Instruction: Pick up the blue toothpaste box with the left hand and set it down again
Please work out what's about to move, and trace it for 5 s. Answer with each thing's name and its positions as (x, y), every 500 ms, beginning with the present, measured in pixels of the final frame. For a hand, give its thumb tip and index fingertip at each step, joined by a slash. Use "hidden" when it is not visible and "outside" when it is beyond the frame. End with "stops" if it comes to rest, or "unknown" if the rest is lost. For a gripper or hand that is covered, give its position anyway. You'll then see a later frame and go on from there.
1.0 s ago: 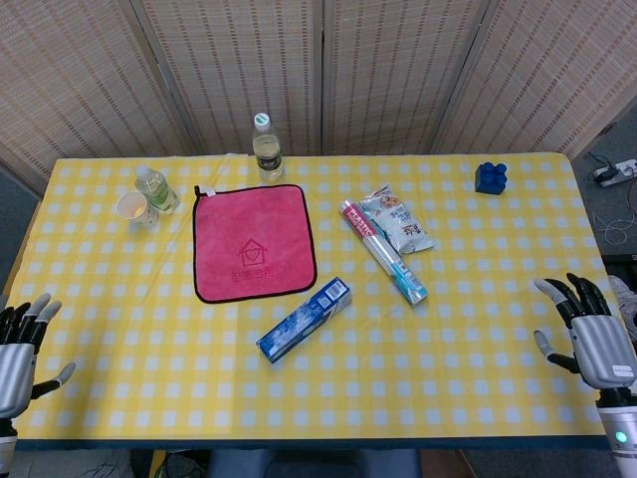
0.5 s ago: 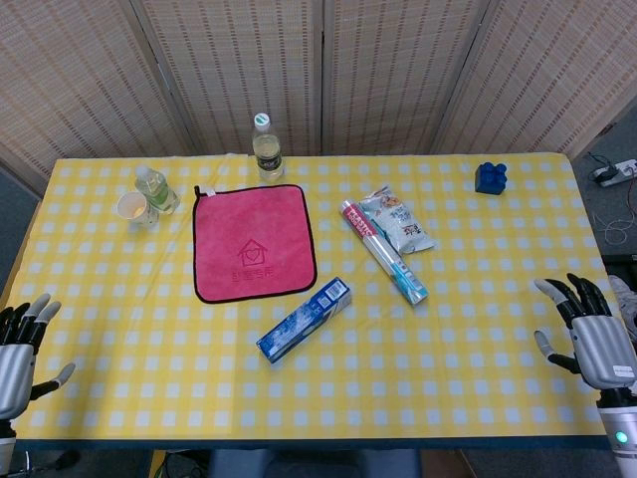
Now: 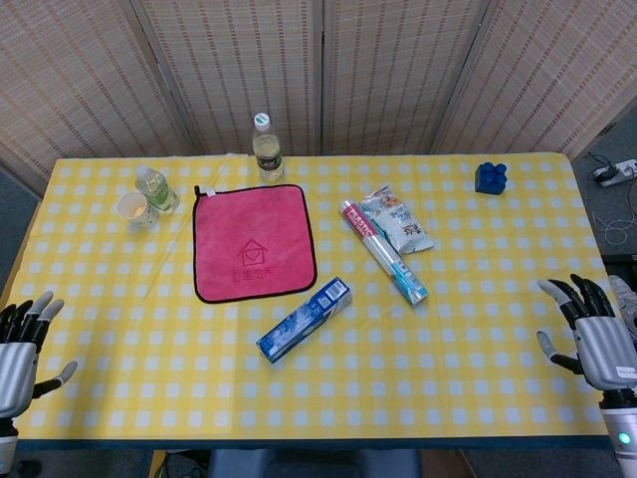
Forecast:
blue toothpaste box: (305, 320) (305, 320) (305, 320) (305, 320) (305, 320) (301, 316) (290, 304) (292, 304) (291, 304) (290, 304) (286, 297)
left hand: (77, 362)/(63, 301) (127, 356)/(131, 293) (211, 362)/(237, 308) (266, 365)/(303, 316) (290, 365)/(330, 316) (274, 354)/(312, 299) (253, 337)/(282, 284) (256, 345)/(287, 291) (252, 343)/(281, 288) (250, 340)/(272, 291) (247, 332)/(264, 286)
right hand: (539, 333)/(538, 282) (545, 332)/(545, 280) (550, 332)/(550, 281) (553, 334)/(555, 282) (558, 336)/(560, 284) (559, 336)/(562, 284) (560, 336)/(562, 284) (563, 338)/(567, 287) (562, 337)/(566, 286) (559, 334)/(561, 284) (558, 333)/(560, 283)

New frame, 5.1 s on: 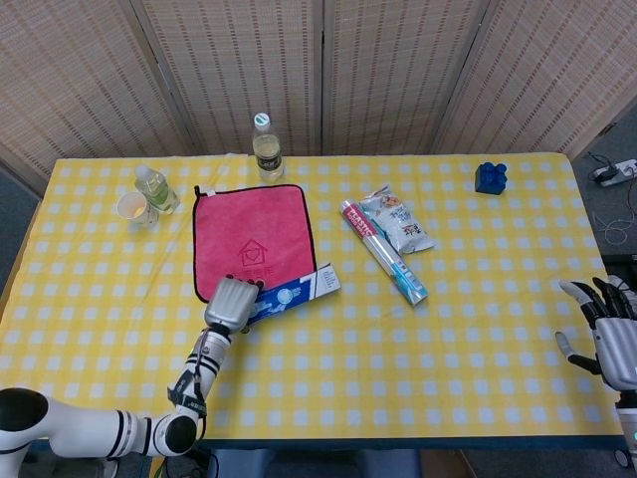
blue toothpaste box: (285, 296) (262, 272) (232, 270) (213, 277) (198, 278) (181, 271) (143, 266) (108, 261) (183, 270) (243, 316) (252, 334)
white toothpaste tube: hidden hidden hidden hidden (212, 279) (210, 273) (207, 267) stops
left hand: (247, 330)/(263, 284) (220, 305)/(233, 262) (196, 300)/(208, 263) (193, 306)/(204, 274) (191, 308)/(203, 277) (164, 298)/(174, 261) (118, 290)/(125, 247) (102, 284)/(107, 245) (152, 299)/(173, 252) (202, 335)/(235, 292) (196, 338)/(232, 288)
right hand: (557, 333)/(559, 283) (555, 332)/(556, 282) (554, 332)/(556, 281) (553, 332)/(554, 281) stops

